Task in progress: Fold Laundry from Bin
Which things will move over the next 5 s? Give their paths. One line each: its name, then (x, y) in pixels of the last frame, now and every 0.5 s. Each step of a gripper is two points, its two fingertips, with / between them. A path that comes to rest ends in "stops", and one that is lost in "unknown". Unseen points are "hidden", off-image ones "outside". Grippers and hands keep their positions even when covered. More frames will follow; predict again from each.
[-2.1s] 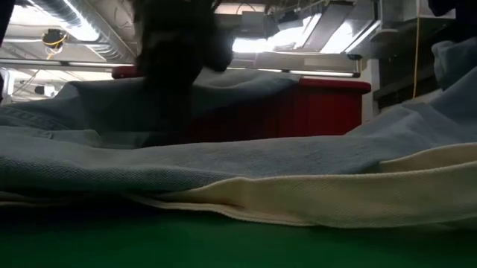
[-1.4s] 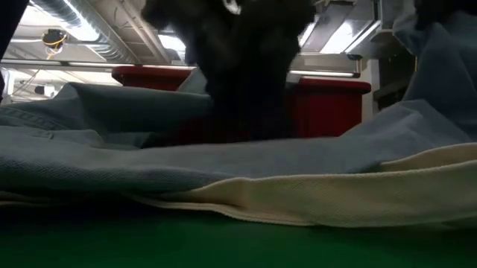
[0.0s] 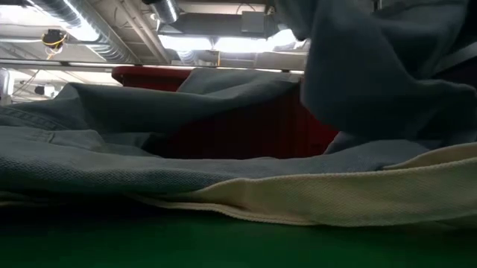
light blue denim garment: (246, 119) (241, 122) (236, 125) (238, 133) (241, 143) (242, 149) (242, 149) (241, 150) (240, 151) (233, 137) (235, 141)
right gripper: outside outside (252, 57)/(261, 63) outside outside (392, 50)/(397, 37) (422, 95)/(431, 85) (437, 102)/(447, 98) (460, 91)/(469, 88) (286, 54)/(296, 58) outside

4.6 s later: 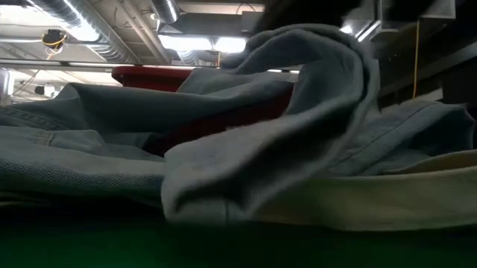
light blue denim garment: (231, 134) (236, 143) (240, 152) (240, 152) (240, 152) (240, 151) (233, 140) (218, 136) (215, 140) stops
right gripper: (242, 46)/(251, 51) outside outside (431, 67)/(440, 56) (418, 93)/(425, 83) (425, 106)/(433, 98) (317, 47)/(327, 47) (197, 52)/(208, 58) (161, 107)/(174, 114) outside outside

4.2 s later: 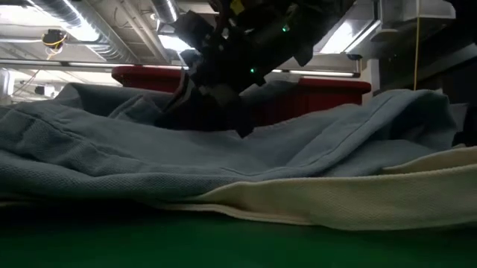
cream cloth: (295, 197) (295, 197) (295, 197) (295, 197) (295, 197) (295, 197) (295, 197) (296, 198) (296, 199) (297, 200) (300, 208)
left gripper: outside outside outside outside outside outside (358, 103)/(313, 123) (355, 107)/(314, 125) (351, 111)/(316, 127) (348, 115)/(317, 130) (332, 131)/(309, 137)

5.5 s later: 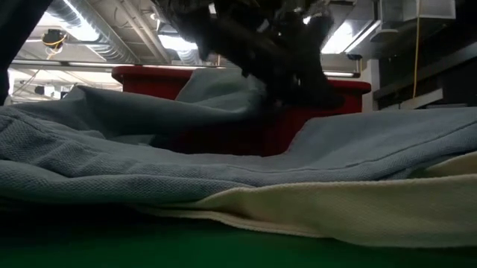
light blue denim garment: (220, 147) (220, 147) (220, 147) (216, 153) stops
left gripper: (341, 103)/(302, 112) (289, 68)/(238, 73) (236, 81)/(186, 70) (171, 176)/(186, 170) (153, 175)/(170, 168) (210, 138)/(215, 130) (234, 130)/(227, 123) (218, 151)/(208, 146) (248, 154)/(235, 150) (284, 157)/(269, 154) (341, 162)/(326, 158)
right gripper: outside outside (421, 115)/(443, 119) (458, 160)/(473, 156) outside (455, 141)/(465, 136) (410, 132)/(422, 131) (394, 130)/(410, 134) (388, 130)/(402, 132) (380, 133)/(391, 133) (360, 145)/(373, 144)

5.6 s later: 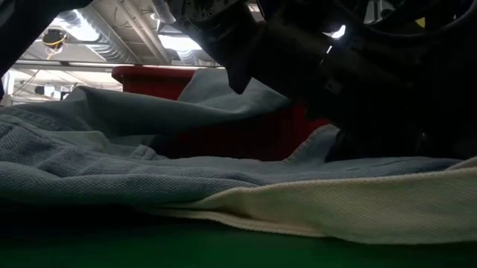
light blue denim garment: (216, 154) (218, 154) (219, 154) (220, 154) (220, 154) (220, 154) (220, 154) (220, 154) (223, 154) (236, 155) (250, 156)
cream cloth: (302, 208) (306, 205) (307, 205) (309, 205) (309, 205) (309, 205) (309, 205) (309, 205) (312, 206) (329, 206) (347, 206)
left gripper: (410, 167)/(395, 164) (421, 167)/(406, 164) (437, 144)/(418, 140) (432, 116)/(412, 112) (289, 63)/(283, 57) outside outside (103, 29)/(96, 26) (97, 42)/(91, 39) stops
right gripper: (335, 160)/(350, 158) (332, 161)/(347, 159) (376, 144)/(388, 141) (414, 126)/(426, 122) (419, 93)/(432, 86) (441, 105)/(457, 104) (461, 134)/(473, 130) (455, 150)/(471, 148) (458, 160)/(473, 158) outside outside

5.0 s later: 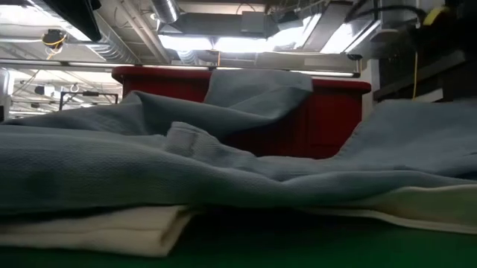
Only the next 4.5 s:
light blue denim garment: (250, 156) (261, 140) (237, 135) (198, 139) (182, 143) (166, 147) (157, 149) stops
cream cloth: (347, 206) (347, 206) (347, 203) (346, 203) (342, 204) (338, 204) stops
left gripper: (98, 41)/(92, 37) (101, 41)/(95, 37) (101, 34)/(95, 31) (86, 18)/(78, 14) (86, 39)/(76, 36) (86, 60)/(74, 58) (87, 74)/(75, 72) outside outside (143, 28)/(83, 34)
right gripper: outside outside outside outside outside outside (224, 24)/(233, 11) outside outside (318, 27)/(328, 21)

